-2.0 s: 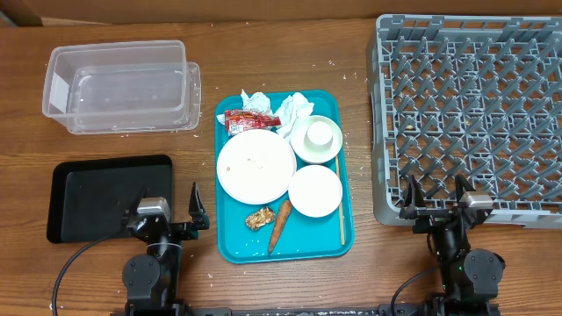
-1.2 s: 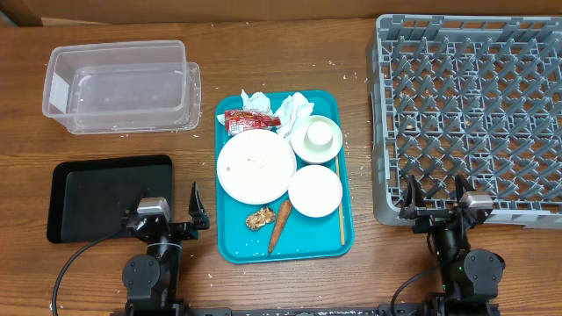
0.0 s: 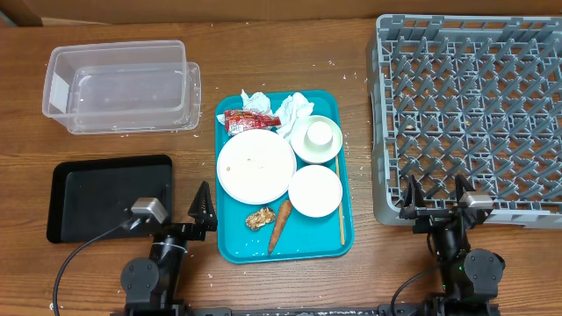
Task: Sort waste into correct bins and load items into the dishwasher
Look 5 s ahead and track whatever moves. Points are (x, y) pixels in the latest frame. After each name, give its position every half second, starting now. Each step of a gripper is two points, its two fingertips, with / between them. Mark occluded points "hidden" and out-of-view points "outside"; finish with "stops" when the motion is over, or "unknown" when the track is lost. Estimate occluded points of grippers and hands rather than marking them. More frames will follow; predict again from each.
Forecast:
robot's left gripper: (165, 184)/(204, 183) (188, 177)/(223, 192) (205, 152)/(241, 153) (240, 147)/(281, 146) (215, 119)/(262, 121) (224, 124)/(266, 134) (219, 132)/(249, 138) (224, 135)/(250, 142) (232, 138)/(243, 141) (232, 139)/(245, 143) (236, 142)/(240, 144)

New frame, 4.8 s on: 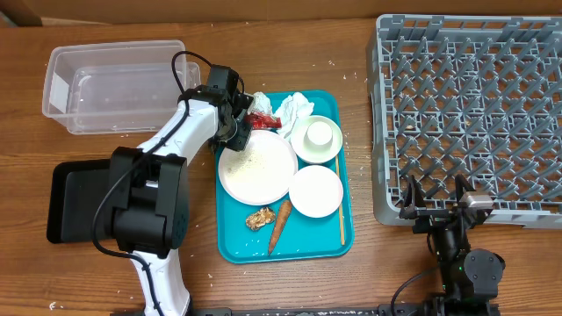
large white plate: (258, 168) (270, 162) (267, 159) (264, 156) (261, 153) (218, 135) (159, 127) (110, 129) (90, 143) (76, 160) (66, 177)
white rice: (255, 172) (268, 165) (265, 162) (263, 159) (260, 156) (217, 140) (159, 133) (112, 137) (94, 151) (82, 167) (77, 184)
small white dish: (316, 191) (320, 199) (320, 205) (320, 212) (321, 218) stops
pale green bowl: (316, 140) (316, 118) stops
small white cup: (319, 135) (318, 112) stops
crumpled white napkin: (293, 113) (289, 104) stops
robot's left gripper: (234, 140)/(242, 142) (240, 147)/(241, 147) (239, 152)/(239, 152) (242, 151)/(242, 152) (221, 146)/(221, 146) (177, 142)/(177, 142) (121, 149)/(121, 149) (75, 162)/(75, 162) (48, 180)/(48, 180) (18, 189)/(18, 189) (30, 202)/(30, 201)

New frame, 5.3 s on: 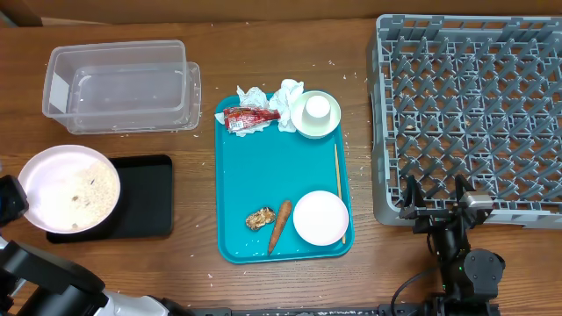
large white plate: (69, 189) (52, 202) (54, 190) (53, 190) (53, 184) (56, 181) (60, 178) (59, 177) (58, 176) (55, 175) (67, 171)
white rice: (90, 195) (75, 208) (78, 200) (91, 200) (95, 199) (98, 197) (102, 197) (105, 197) stops
robot's left gripper: (22, 208)/(23, 208) (2, 221)/(2, 221) (2, 201)/(3, 201) outside (4, 184)/(4, 184) (4, 176)/(5, 176) (16, 170)/(16, 170) (27, 164)/(27, 164) (27, 158)/(27, 158) (20, 157)/(20, 157) (37, 162)/(37, 162)

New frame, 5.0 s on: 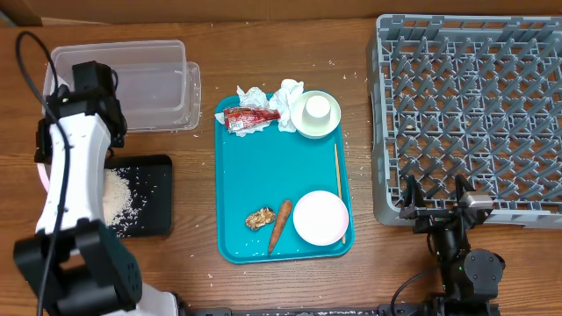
large white plate: (67, 171) (51, 160) (126, 117) (181, 125) (233, 144) (263, 156) stops
robot's left gripper: (37, 162)/(37, 162) (1, 178)/(2, 178) (83, 133)/(83, 133) (180, 121)/(180, 121) (219, 148)/(219, 148) (224, 149)/(225, 149) (223, 154)/(229, 153) (220, 152)/(241, 151) (225, 195)/(267, 198) (229, 207)/(269, 215) (235, 207)/(269, 218)

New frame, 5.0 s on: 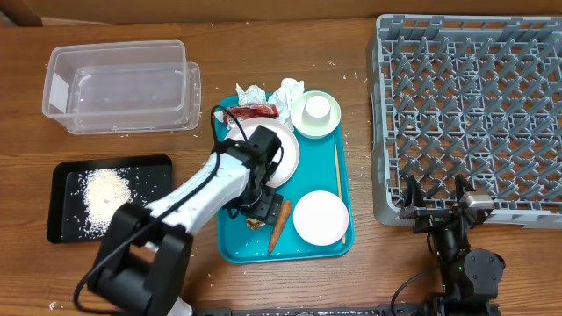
brown food scrap: (260, 219) (261, 222) (258, 221) (233, 202) (165, 180) (126, 187) hidden (121, 194) stops
robot's left gripper: (235, 207)/(269, 218) (244, 213)/(271, 222) (258, 222)/(263, 224) (236, 202)/(241, 203) (157, 172)/(161, 171) (107, 176)/(117, 170) (167, 166)/(184, 158) (220, 180)/(262, 184) (250, 208)/(287, 218) (252, 220)/(283, 230) (257, 210)/(284, 219)

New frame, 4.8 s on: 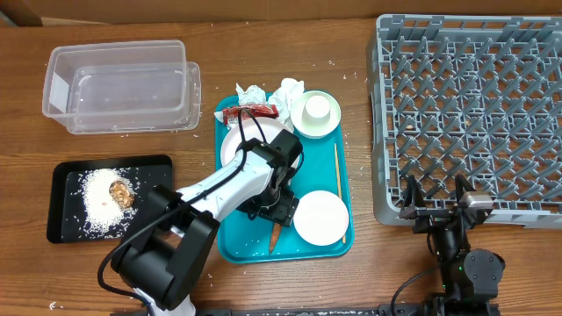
carrot: (278, 226) (270, 224) (264, 224) (255, 219) (197, 185) (165, 180) (142, 184) (137, 184) stops
robot's left gripper: (255, 212)/(285, 222) (259, 211)/(278, 217) (254, 224)/(269, 226) (253, 221)/(260, 222) (198, 178)/(208, 176) (131, 179)/(139, 174) (123, 183)/(138, 171) (109, 154)/(126, 142) (48, 144)/(90, 109) (21, 177)/(44, 128) (24, 178)/(46, 129)
robot's right gripper: (411, 176)/(456, 175) (411, 176)/(456, 175) (411, 176)/(456, 175) (411, 176)/(456, 175) (411, 176)/(456, 175) (411, 176)/(456, 175) (411, 176)/(456, 175) (411, 176)/(456, 175) (411, 176)/(456, 175) (411, 176)/(457, 175) (372, 213)/(407, 175)

